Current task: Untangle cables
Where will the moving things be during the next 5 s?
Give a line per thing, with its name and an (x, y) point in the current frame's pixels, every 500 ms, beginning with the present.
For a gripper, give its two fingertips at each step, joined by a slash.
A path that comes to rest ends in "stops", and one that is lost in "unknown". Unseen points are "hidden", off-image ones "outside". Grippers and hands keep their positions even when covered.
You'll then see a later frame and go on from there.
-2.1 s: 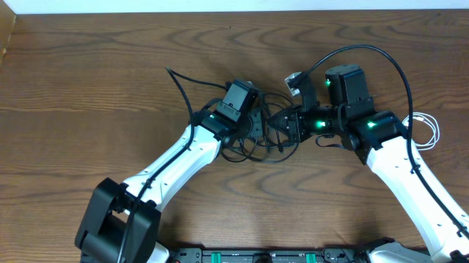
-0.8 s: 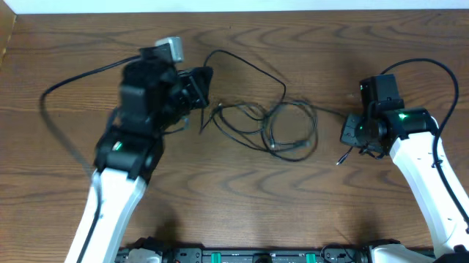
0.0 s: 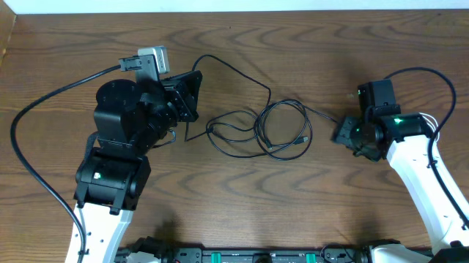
long black cable: (256, 121) (256, 120) (248, 118) (241, 117) (239, 117) (238, 118) (235, 119) (242, 96) (250, 81) (256, 97) (264, 105)
short black cable: (283, 131) (283, 131) (276, 131) (271, 131) (269, 131) (266, 130) (261, 129) (275, 102) (303, 67) (306, 82) (288, 103)
robot's left gripper: (198, 73)/(199, 73) (198, 68)/(199, 68) (196, 57)/(197, 56) (195, 55)/(196, 54) (194, 55)/(195, 54) (195, 57)/(196, 56) (199, 59)/(200, 58) (188, 53)/(189, 53) (132, 97)/(133, 96) (97, 130)/(98, 129) (120, 123)/(121, 121)
robot's right gripper: (334, 133)/(356, 145) (325, 131)/(357, 148) (295, 127)/(327, 138) (280, 133)/(311, 141) (263, 121)/(295, 123) (259, 110)/(284, 100) (268, 117)/(283, 108) (307, 98)/(307, 98) (344, 53)/(344, 53) (374, 44)/(374, 44) (371, 80)/(371, 80)

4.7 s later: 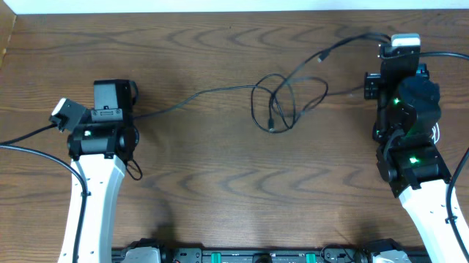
long black cable: (264, 97) (264, 110) (275, 117) (266, 126) (267, 126) (267, 126) (267, 126) (271, 132) (275, 135) (278, 137) (286, 135)
short black cable: (304, 89) (277, 113) (278, 112) (277, 110) (277, 110) (278, 111) (278, 111) (276, 132) (279, 138) (284, 137) (251, 124)
robot's left gripper: (93, 134)/(94, 132) (143, 92)/(144, 91) (174, 102)/(186, 91) (186, 111)/(213, 95) (232, 119)/(262, 106) (251, 128)/(270, 122) (260, 126)/(261, 126) (253, 109)/(254, 109) (254, 108)/(255, 108) (282, 99)/(283, 100) (206, 68)/(207, 68)
robot's right gripper: (392, 49)/(392, 49) (343, 103)/(347, 103) (319, 134)/(336, 134) (302, 131)/(321, 129) (303, 131)/(329, 132) (309, 127)/(339, 131) (308, 127)/(340, 132) (299, 125)/(329, 130) (275, 122)/(301, 126) (286, 126)/(297, 127) (337, 126)/(337, 126)

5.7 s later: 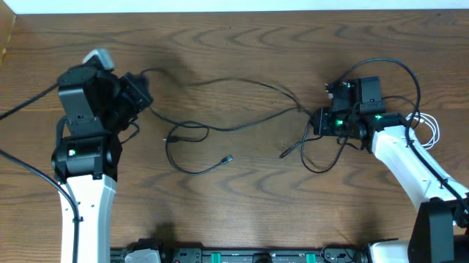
long black cable: (296, 132) (297, 133) (297, 134) (296, 139) (295, 146) (295, 146) (295, 146) (295, 146) (294, 145) (293, 144) (292, 142)
short black cable: (205, 106) (175, 89) (145, 73) (159, 73) (183, 78) (139, 60) (216, 77) (251, 76) (249, 82) (246, 85) (243, 93)
robot's left gripper: (141, 79)/(142, 78) (82, 34)/(83, 33) outside (130, 30)/(129, 28) (126, 25)/(126, 23) (128, 5)/(129, 4) (223, 7)/(224, 7) (253, 57)/(254, 57) (230, 84)/(231, 84) (219, 96)/(220, 95) (206, 113)/(213, 109)
robot's right gripper: (310, 120)/(310, 120) (320, 128)/(320, 128) (323, 127)/(323, 127) (322, 141)/(322, 141) (322, 141)/(322, 141) (322, 142)/(322, 142) (322, 144)/(322, 144) (321, 144)/(323, 144) (320, 142)/(324, 142) (306, 136)/(337, 141) (307, 104)/(335, 115)

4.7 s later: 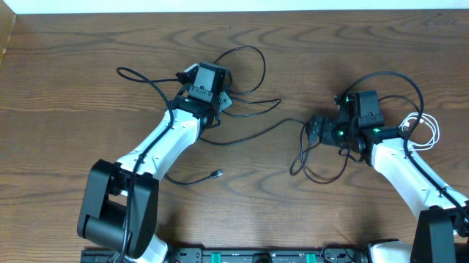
short black cable: (245, 86) (241, 97) (239, 104) (238, 104) (238, 104) (238, 104) (238, 104) (238, 104) (235, 107) (232, 110) (241, 107)
robot's left gripper: (214, 99)/(215, 98) (202, 117)/(215, 109) (198, 117)/(221, 101) (197, 118)/(222, 101) (196, 118)/(220, 101) (156, 116)/(179, 92) (150, 117)/(174, 92) stops
robot's right gripper: (306, 125)/(336, 132) (308, 118)/(336, 131) (306, 151)/(331, 158) (308, 181)/(339, 186) (304, 118)/(341, 108) (268, 112)/(293, 93) (230, 111)/(245, 90) (225, 116)/(239, 95) (222, 112)/(234, 94) (223, 103)/(224, 101) (230, 97)/(230, 97)

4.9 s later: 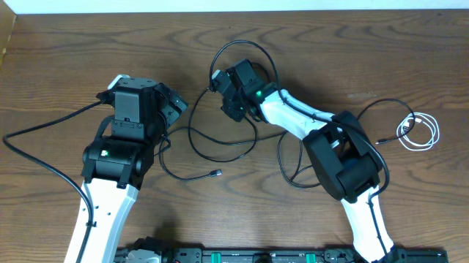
short black cable: (230, 113) (283, 82) (351, 62) (420, 78) (397, 66) (368, 62) (334, 65) (328, 72) stops
robot's right gripper: (227, 102)/(227, 102) (256, 33)/(257, 33) (391, 2)/(392, 1) outside (463, 22)/(464, 22) (376, 9)/(376, 9) (352, 36)/(353, 39) (347, 53)/(370, 69) (369, 64)/(394, 76) (382, 79)/(382, 79) (384, 58)/(384, 58)

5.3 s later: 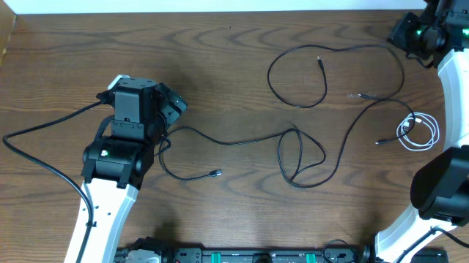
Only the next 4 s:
short black cable: (333, 73) (333, 73) (333, 73) (333, 73) (328, 72) (317, 71) (303, 74) (285, 88) (282, 93)
robot's right gripper: (391, 32)/(391, 32) (372, 54)/(386, 64) (382, 81)/(400, 92) (392, 89)/(404, 96) (393, 88)/(393, 88) (384, 57)/(384, 57) (315, 57)/(315, 57) (278, 64)/(278, 64) (270, 93)/(300, 94)

